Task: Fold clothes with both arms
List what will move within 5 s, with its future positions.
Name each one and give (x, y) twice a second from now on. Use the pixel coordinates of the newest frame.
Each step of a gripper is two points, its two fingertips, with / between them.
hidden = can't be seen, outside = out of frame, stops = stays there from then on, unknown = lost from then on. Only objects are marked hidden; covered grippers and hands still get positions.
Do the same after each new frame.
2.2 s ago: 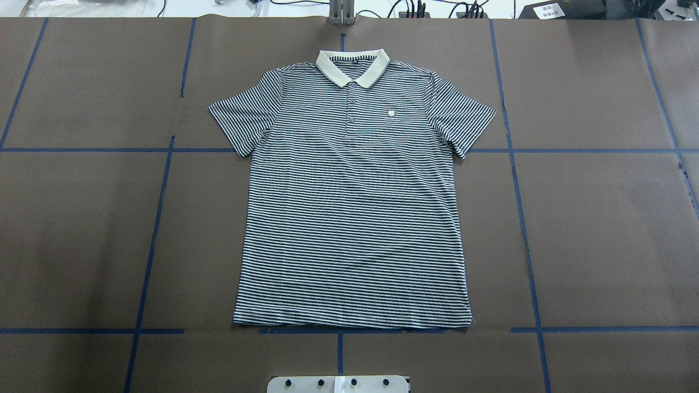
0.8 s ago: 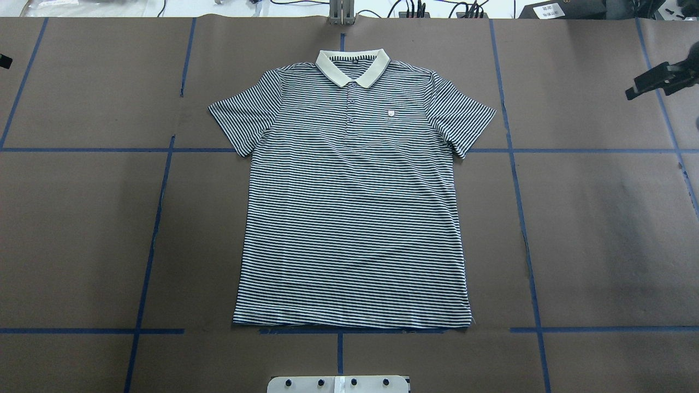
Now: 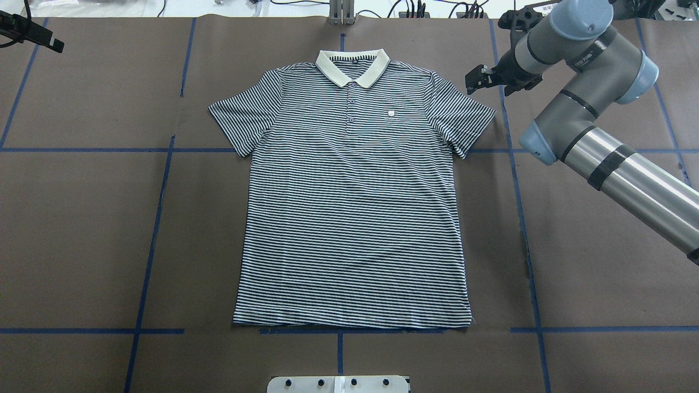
robot's left gripper: (26, 40)/(62, 49) (25, 39)/(61, 49) (24, 40)/(59, 49) (23, 40)/(59, 49) (23, 39)/(58, 48) (21, 37)/(56, 46) (18, 36)/(54, 45) (17, 34)/(52, 42) (20, 30)/(55, 38) (75, 36)/(112, 34) (164, 80)/(199, 71)
robot's right gripper: (470, 92)/(504, 93) (471, 114)/(506, 115) (473, 118)/(507, 118) (482, 119)/(496, 118) (489, 113)/(489, 113) (464, 104)/(464, 104) (414, 104)/(414, 104) (381, 81)/(385, 80) (369, 83)/(398, 80) (391, 72)/(432, 76) (437, 72)/(479, 77)

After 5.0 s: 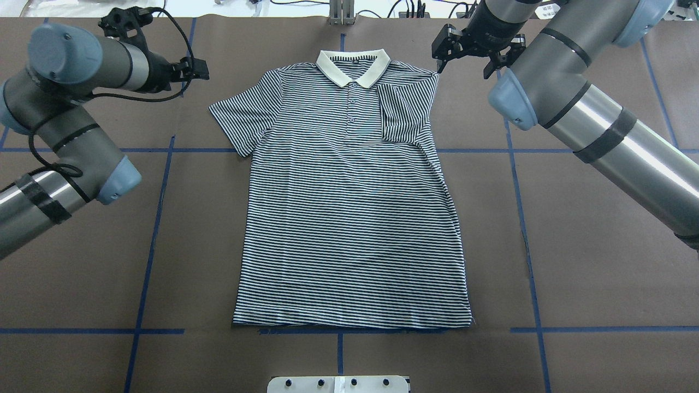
robot's left gripper: (168, 82)/(203, 73) (194, 110)/(229, 99) (196, 113)/(230, 103) (198, 113)/(232, 104) (201, 113)/(233, 104) (215, 108)/(226, 105) (232, 97)/(233, 97) (272, 79)/(272, 79) (311, 78)/(312, 77) (307, 82)/(333, 66) (272, 109)/(309, 98)
robot's right gripper: (439, 71)/(481, 77) (447, 67)/(490, 72) (446, 66)/(489, 71) (445, 67)/(488, 73) (445, 68)/(487, 73) (445, 68)/(487, 74) (446, 69)/(488, 75) (448, 70)/(490, 76) (449, 70)/(491, 75) (451, 73)/(494, 78) (470, 118)/(513, 123)

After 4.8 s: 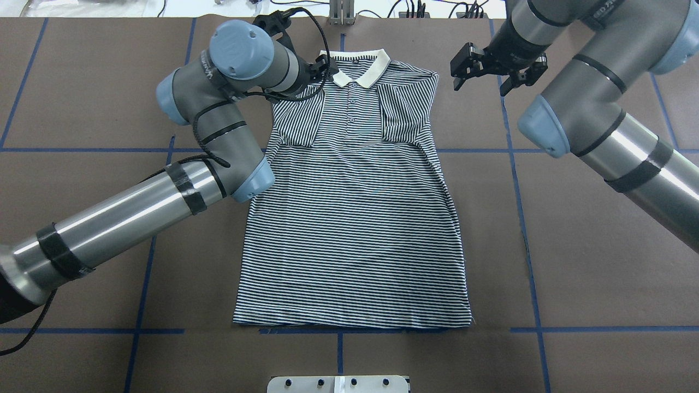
robot's left gripper: (297, 93)/(331, 76) (244, 120)/(284, 116) (209, 138)/(251, 137) (208, 142)/(251, 140) (210, 141)/(254, 139) (211, 140)/(255, 139) (212, 140)/(255, 138) (212, 141)/(256, 139) (219, 159)/(262, 155) (229, 175)/(272, 168) (230, 174)/(273, 166)
robot's right gripper: (457, 89)/(500, 94) (467, 165)/(510, 170) (431, 261)/(474, 268) (430, 293)/(472, 301) (437, 299)/(479, 307) (440, 305)/(482, 313) (448, 307)/(469, 311) (455, 309)/(455, 309) (447, 308)/(447, 308) (441, 306)/(470, 313) (440, 305)/(483, 315)

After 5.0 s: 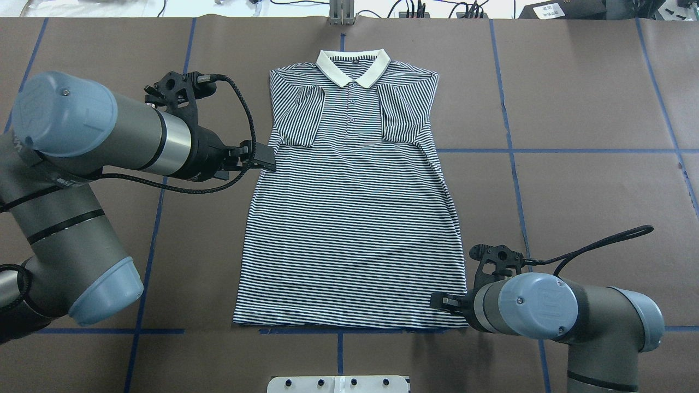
robot's left gripper: (230, 173)/(273, 166) (230, 170)/(273, 163) (232, 165)/(275, 157) (232, 165)/(275, 157) (236, 216)/(279, 200) (231, 295)/(273, 275) (228, 318)/(269, 298) (225, 317)/(265, 297) (226, 316)/(265, 297) (239, 309)/(254, 302) (246, 307)/(250, 305)
robot's right gripper: (441, 305)/(483, 315) (442, 308)/(483, 318) (452, 313)/(466, 316) (456, 317)/(457, 317) (453, 310)/(453, 310) (450, 304)/(451, 304) stops

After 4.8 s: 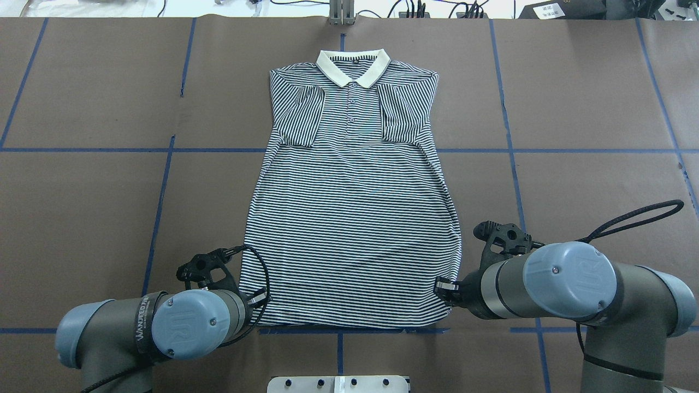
striped polo shirt: (351, 195) (351, 195) (350, 207) (348, 220) (347, 237) (347, 239) (347, 220) (344, 196) (342, 185) (342, 179) (342, 176)
robot's left gripper: (244, 307)/(250, 304) (247, 306)/(248, 305) (245, 304)/(246, 304) (246, 307)/(247, 307) (212, 335)/(213, 334) (229, 380)/(230, 380) (233, 307)/(234, 307) (224, 215)/(225, 215) (227, 165)/(228, 164) (226, 134)/(227, 133) (236, 125)/(237, 125)
robot's right gripper: (448, 300)/(448, 300) (448, 300)/(448, 300) (450, 300)/(450, 300) (455, 305)/(456, 305) (473, 348)/(474, 348) (469, 357)/(469, 358) (456, 263)/(456, 263) (455, 177)/(456, 177) (443, 120)/(443, 120) (444, 112)/(444, 113) (438, 107)/(438, 107)

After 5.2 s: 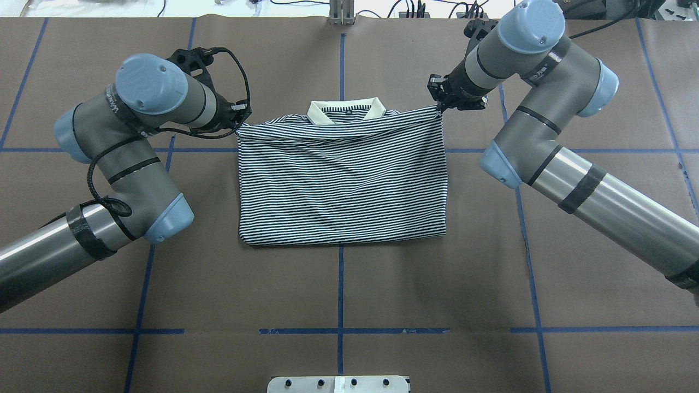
striped polo shirt: (342, 176) (342, 174) (342, 174) (342, 174) (342, 174) (342, 174) (342, 174) (342, 174) (344, 174) (360, 194) (379, 217)
robot's left gripper: (236, 125)/(237, 125) (238, 124)/(239, 124) (241, 123)/(242, 122) (227, 121)/(253, 112) (221, 115)/(258, 103) (224, 111)/(262, 97) stops
robot's right gripper: (436, 104)/(436, 104) (436, 102)/(436, 102) (434, 102)/(438, 103) (426, 99)/(452, 109) (429, 119)/(464, 133) (431, 184)/(467, 197) (419, 214)/(457, 224) (426, 222)/(448, 228) (432, 221)/(445, 223) (428, 215)/(429, 215) (456, 249)/(457, 249)

